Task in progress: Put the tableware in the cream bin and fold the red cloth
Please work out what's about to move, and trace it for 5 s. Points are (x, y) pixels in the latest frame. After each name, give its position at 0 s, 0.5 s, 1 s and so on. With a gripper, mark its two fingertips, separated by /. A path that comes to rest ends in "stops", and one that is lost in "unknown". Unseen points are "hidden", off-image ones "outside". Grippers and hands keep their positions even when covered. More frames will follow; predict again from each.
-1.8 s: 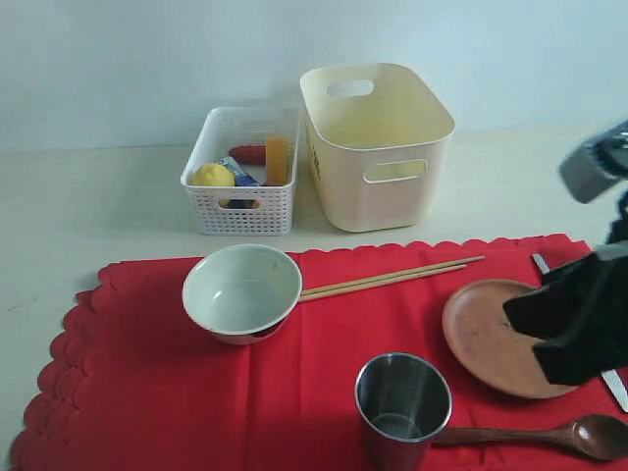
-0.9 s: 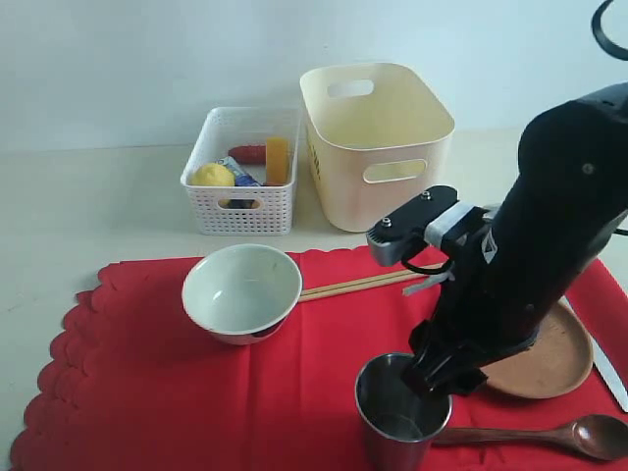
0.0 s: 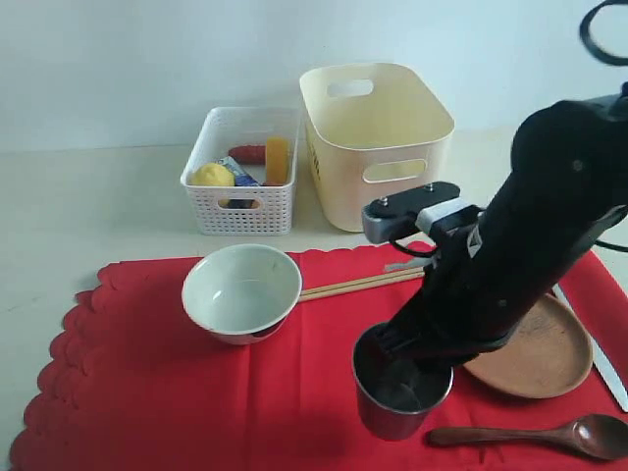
steel cup: (401, 382) (451, 301) (417, 211) (384, 129) (376, 126) (381, 147) (387, 164) (389, 165) (387, 165) stops
robot's right gripper: (421, 364)/(424, 363) (474, 288)/(477, 287) (447, 209)/(450, 208) (415, 89)/(419, 88) (396, 114)/(399, 114) (393, 150)/(396, 150) (374, 128)/(418, 122) (468, 27)/(516, 19) outside (609, 263)/outside (475, 290)/(505, 265)

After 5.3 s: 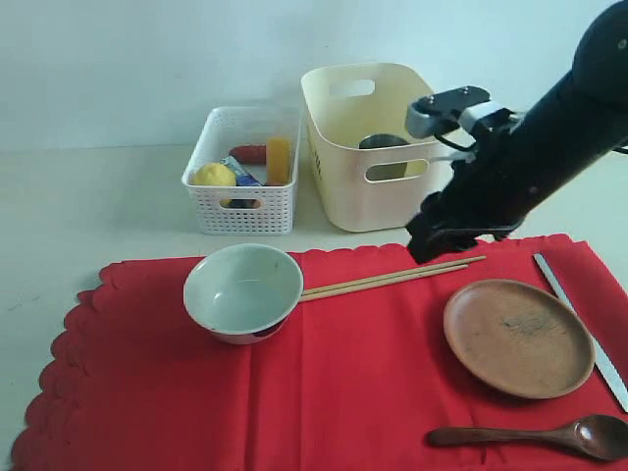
white bowl: (242, 293) (242, 293) (242, 293) (246, 293) (249, 290) (290, 161) (371, 76) (388, 81) (373, 91) (376, 129) (394, 124)
robot's right gripper: (417, 260)/(447, 244) (309, 257)/(340, 245) (282, 262)/(313, 249) (283, 292)/(306, 283) (288, 271)/(292, 270) (314, 133)/(319, 132) (459, 30)/(464, 30) (427, 75)/(431, 75) (409, 86)/(413, 86) (408, 116)/(421, 114) (405, 67)/(447, 57)

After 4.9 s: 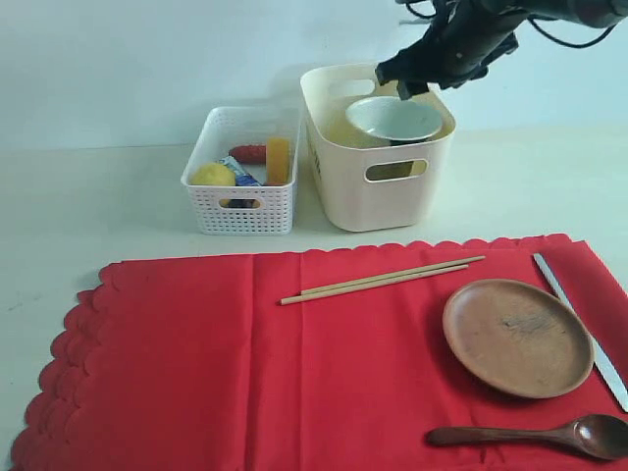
brown wooden plate: (518, 339) (518, 339) (518, 339) (518, 339) (518, 339) (517, 339) (515, 339) (512, 340) (509, 340) (502, 341) (493, 341)
steel table knife: (584, 333) (584, 333) (584, 333) (584, 333) (584, 333) (579, 333) (576, 333) (575, 333) (574, 334) (569, 334) (562, 334)
robot's right gripper: (401, 91)/(441, 81) outside outside (569, 231)/(626, 214) (576, 287)/(626, 285) (546, 321)/(588, 326) (543, 322)/(576, 327) (541, 321)/(573, 327) (549, 308)/(582, 312) (530, 329)/(562, 337) (526, 325)/(557, 334)

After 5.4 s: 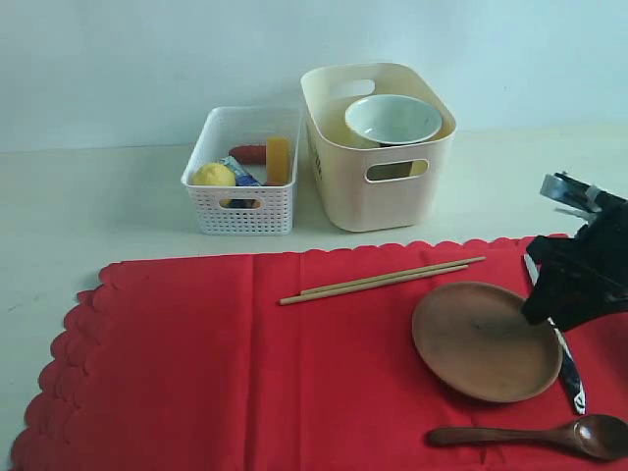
brown wooden plate: (487, 341) (487, 333) (464, 335) (463, 313) (479, 247) (461, 128) (405, 50) (368, 63) (361, 71) (355, 79) (344, 93)
robot's right gripper: (526, 317)/(557, 325) (519, 312)/(551, 322) (513, 322)/(543, 333) (503, 323)/(513, 326) (539, 212)/(546, 212) (548, 70)/(555, 72) (454, 9)/(460, 10) (404, 32)/(411, 30) (402, 36)/(410, 34) (387, 43)/(395, 42) (379, 56)/(387, 55)

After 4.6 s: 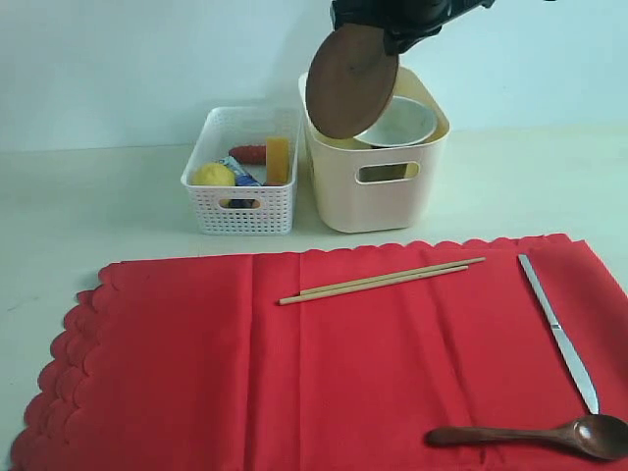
brown wooden plate: (352, 80) (342, 96) (337, 145) (336, 151) stops
wooden chopstick: (392, 276) (392, 276) (392, 276) (392, 276) (392, 276) (392, 276) (392, 276) (392, 276) (392, 276) (411, 259) (419, 205)
wooden chopstick: (374, 285) (374, 285) (374, 285) (374, 285) (374, 285) (374, 285) (374, 285) (374, 285) (374, 285) (394, 264) (404, 205)
robot's right gripper: (392, 46)/(399, 45) (377, 67)/(385, 66) (358, 113)/(377, 111) (359, 56)/(424, 36) (427, 115)/(498, 84) (435, 279)/(483, 235) (419, 312)/(434, 268) (447, 282)/(460, 244) (440, 283)/(444, 251) (451, 274)/(451, 265) (492, 264)/(493, 254)

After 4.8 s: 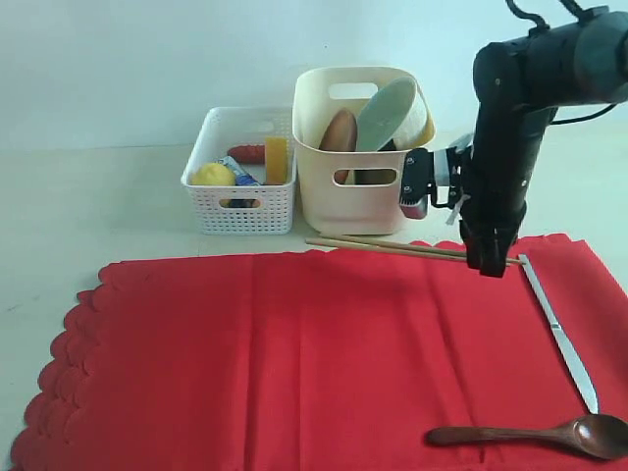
wooden chopstick: (422, 249) (414, 139) (401, 54) (368, 71) (346, 85) (347, 105) (351, 126) stops
wooden chopstick: (406, 252) (400, 134) (388, 43) (357, 61) (337, 76) (349, 148) (376, 283) (383, 339) stops
robot's right gripper: (474, 266)/(474, 256) (496, 226)/(499, 214) (402, 74)/(413, 70) (351, 105)/(361, 104) (348, 143)/(358, 142) (338, 145)/(369, 139) (354, 101)/(390, 93) (409, 116)/(445, 108) (390, 229)/(423, 213) (346, 313)/(377, 290) (354, 331)/(376, 316)

